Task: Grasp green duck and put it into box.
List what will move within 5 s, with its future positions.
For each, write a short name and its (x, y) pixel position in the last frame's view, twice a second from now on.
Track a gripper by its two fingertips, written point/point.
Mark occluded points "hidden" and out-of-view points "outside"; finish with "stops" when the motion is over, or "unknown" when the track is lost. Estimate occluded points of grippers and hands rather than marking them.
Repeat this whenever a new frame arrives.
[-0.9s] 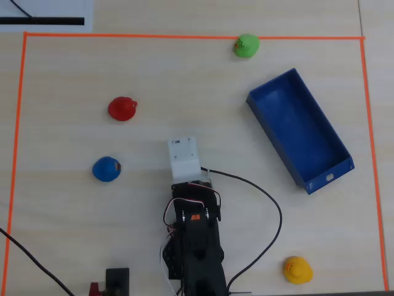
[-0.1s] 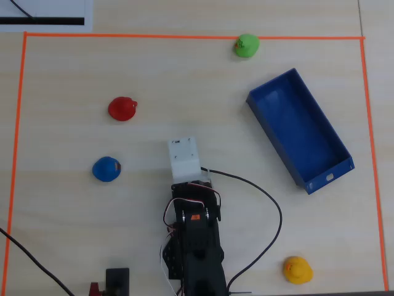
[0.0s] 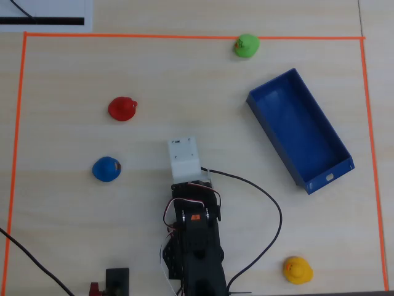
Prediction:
gripper: (191, 185)/(190, 185) (191, 185)/(190, 185) (191, 185)/(190, 185) (191, 185)/(191, 185) (193, 159)/(193, 159) (219, 53)/(211, 52) outside (264, 4)/outside (269, 33)/(243, 26) (266, 43)/(240, 38) (262, 47)/(246, 44)

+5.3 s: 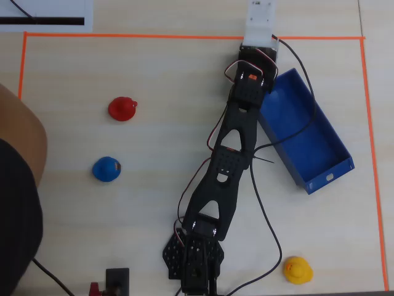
green rubber duck: hidden (262, 52) (271, 43) hidden hidden hidden hidden hidden hidden (307, 146) (307, 146)
gripper: (262, 47)/(252, 45) (268, 49)/(263, 48) (278, 37)/(273, 35) (333, 113)/(329, 109) (315, 144)/(311, 140) (314, 146)/(309, 142) (316, 147)/(306, 138) (236, 88)/(236, 87) (189, 160)/(189, 160) (192, 184)/(192, 184) (192, 184)/(190, 184)

